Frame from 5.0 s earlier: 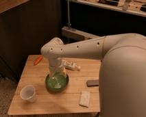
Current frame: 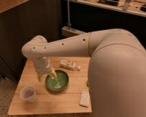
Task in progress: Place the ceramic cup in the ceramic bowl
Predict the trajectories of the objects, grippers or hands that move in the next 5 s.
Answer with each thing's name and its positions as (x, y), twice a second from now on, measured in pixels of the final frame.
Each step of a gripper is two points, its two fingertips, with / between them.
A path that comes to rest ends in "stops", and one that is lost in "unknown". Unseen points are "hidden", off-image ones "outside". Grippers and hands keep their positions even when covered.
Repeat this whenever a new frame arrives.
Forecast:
robot's right gripper: (40, 80)/(56, 76) (39, 80)/(55, 77) (37, 81)/(53, 77) (36, 82)/(52, 77) (34, 84)/(49, 78) (32, 85)/(47, 78) (28, 87)/(44, 79) (26, 89)/(41, 81) (25, 89)/(40, 81) (25, 91)/(39, 83) (24, 92)/(39, 84)

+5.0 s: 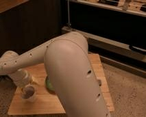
robot's right gripper: (24, 92)/(39, 84) (24, 94)/(39, 86) stops

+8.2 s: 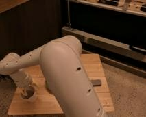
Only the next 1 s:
robot's right gripper: (26, 95)/(39, 87) (26, 95)/(43, 85) (29, 95)/(41, 88)

